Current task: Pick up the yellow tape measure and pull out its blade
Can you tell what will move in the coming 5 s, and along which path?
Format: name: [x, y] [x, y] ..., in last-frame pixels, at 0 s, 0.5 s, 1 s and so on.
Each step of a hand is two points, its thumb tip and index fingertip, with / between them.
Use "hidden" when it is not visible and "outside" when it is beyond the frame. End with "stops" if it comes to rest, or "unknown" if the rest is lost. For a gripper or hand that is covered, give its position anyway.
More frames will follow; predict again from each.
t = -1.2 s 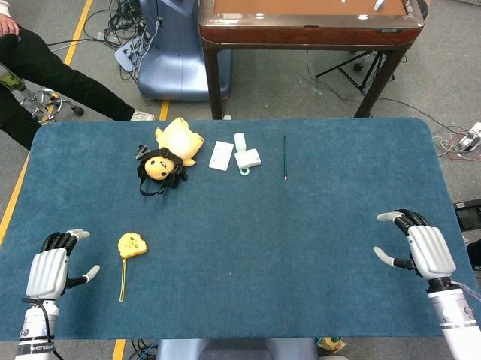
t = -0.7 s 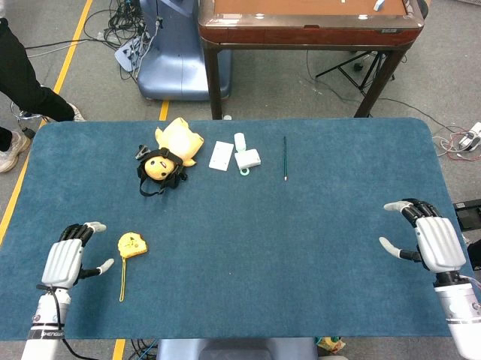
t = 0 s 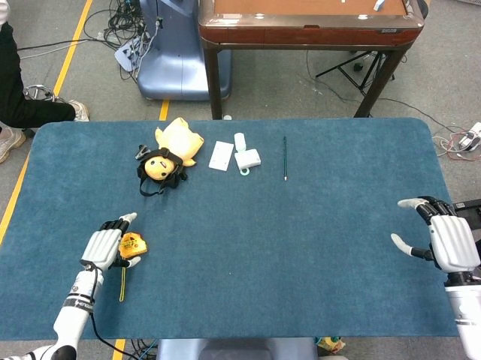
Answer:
yellow tape measure: [132, 246] [132, 246] [132, 246] [132, 245] [142, 239] [164, 229] [184, 224] [189, 220] [191, 219] stops
left hand: [140, 258]/[136, 214] [138, 262]/[133, 220] [135, 258]/[131, 225] [133, 257]/[128, 229] [144, 251]/[138, 225] [166, 242]/[160, 215] [185, 237]/[180, 209] [191, 234]/[185, 205] [193, 233]/[186, 204] stops
right hand: [392, 235]/[398, 203] [392, 236]/[399, 205] [394, 238]/[401, 207] [392, 238]/[398, 208] [377, 235]/[382, 204] [334, 230]/[334, 198] [280, 234]/[277, 203] [242, 233]/[242, 204] [224, 226]/[224, 199] [212, 226]/[213, 199] [208, 226]/[209, 200]

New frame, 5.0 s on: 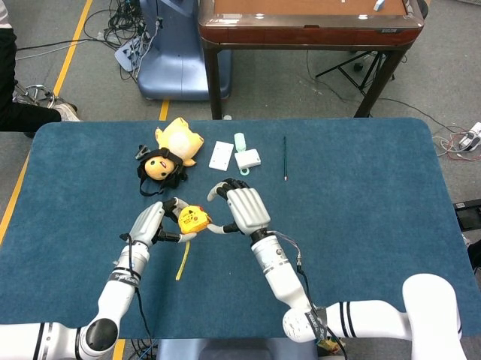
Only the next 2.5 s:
yellow tape measure: [194, 220] [192, 220] [188, 220] [188, 220] [185, 223] [176, 232]
left hand: [196, 235]/[189, 206] [194, 234]/[186, 206] [191, 234]/[183, 206] [190, 234]/[183, 206] [186, 238]/[179, 210] [175, 247]/[170, 221]
right hand: [208, 226]/[209, 200] [209, 220]/[210, 200] [212, 209]/[212, 202] [214, 206]/[213, 202] [226, 198]/[225, 195] [260, 188]/[260, 184]

